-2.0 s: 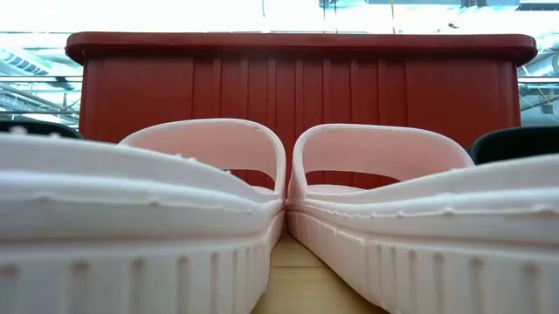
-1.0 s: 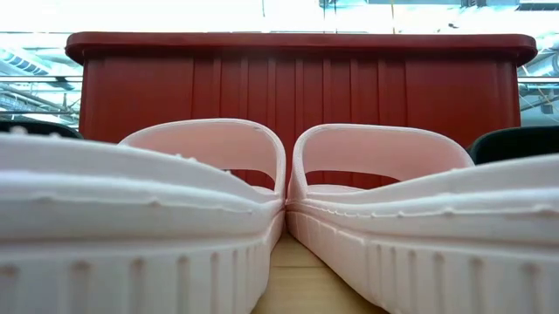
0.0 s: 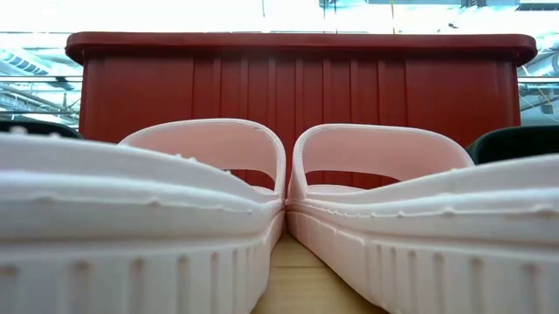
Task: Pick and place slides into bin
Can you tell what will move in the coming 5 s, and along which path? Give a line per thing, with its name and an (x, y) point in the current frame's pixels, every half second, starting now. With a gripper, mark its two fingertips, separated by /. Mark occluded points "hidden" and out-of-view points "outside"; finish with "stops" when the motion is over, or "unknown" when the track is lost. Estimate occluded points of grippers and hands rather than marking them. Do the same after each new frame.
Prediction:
red plastic bin: (300, 117) (300, 117) (300, 117) (300, 117) (300, 117) (300, 117) (300, 117) (300, 117) (312, 115) (323, 113) (331, 112)
right gripper: outside outside outside outside outside outside outside (393, 74)/(384, 70) (398, 91)/(388, 87) (403, 108)/(392, 105) (410, 113)/(399, 110)

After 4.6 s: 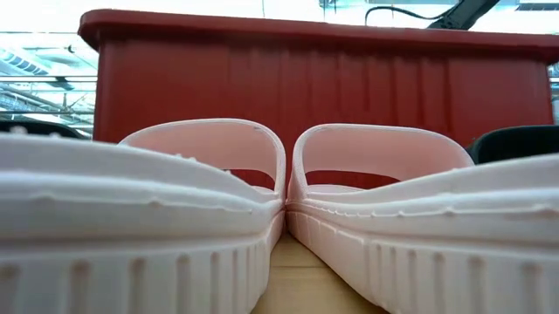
red plastic bin: (325, 113) (333, 112) (340, 112) (348, 112) stops
right gripper: (404, 112)/(393, 108) (411, 114)/(401, 110) (419, 116)/(408, 112) (426, 118)/(416, 113) (426, 116)/(415, 111) (425, 112)/(414, 108) (425, 106)/(415, 102) (425, 105)/(414, 100) (425, 106)/(414, 102) (431, 89)/(421, 85) (427, 53)/(412, 47)

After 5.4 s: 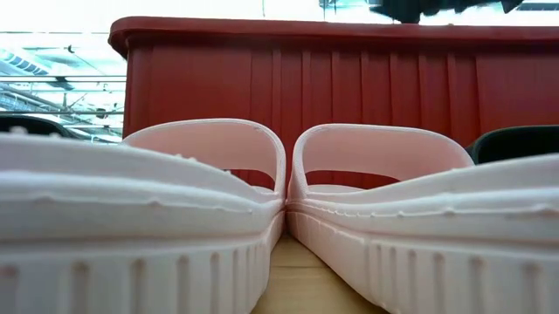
right gripper: (405, 23)/(371, 9) outside outside outside outside outside (519, 155)/(557, 159) (508, 155)/(545, 159) (498, 154)/(531, 160) (494, 167)/(527, 172) (502, 176)/(523, 180)

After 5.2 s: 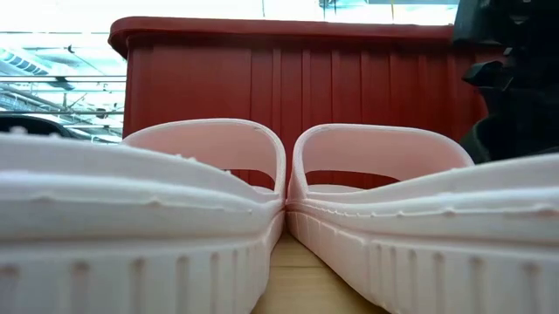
dark green slide: (533, 181) (535, 173) (542, 145) hidden hidden hidden hidden hidden hidden hidden hidden
right gripper: (507, 176)/(519, 180) (511, 167)/(523, 171) (528, 131)/(542, 135) outside outside outside outside outside outside outside (444, 87)/(435, 84)

